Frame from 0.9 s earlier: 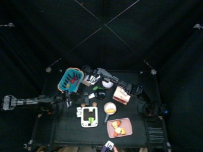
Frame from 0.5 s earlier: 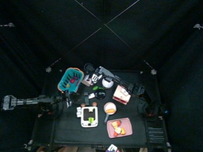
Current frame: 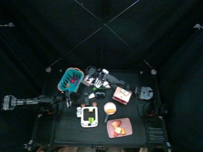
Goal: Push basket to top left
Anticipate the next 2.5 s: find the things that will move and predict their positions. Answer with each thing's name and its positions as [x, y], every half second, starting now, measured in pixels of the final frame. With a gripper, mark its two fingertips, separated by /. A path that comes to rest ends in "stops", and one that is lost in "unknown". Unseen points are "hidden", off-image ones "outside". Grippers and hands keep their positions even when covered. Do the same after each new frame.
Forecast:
left gripper: [80, 102]/[81, 95] [80, 101]/[80, 94] [78, 95]/[77, 88] [76, 88]/[73, 82] [79, 87]/[75, 81] [80, 85]/[77, 80]
right gripper: [91, 83]/[95, 77] [99, 94]/[102, 88] [106, 100]/[108, 93] [112, 106]/[113, 99] stops

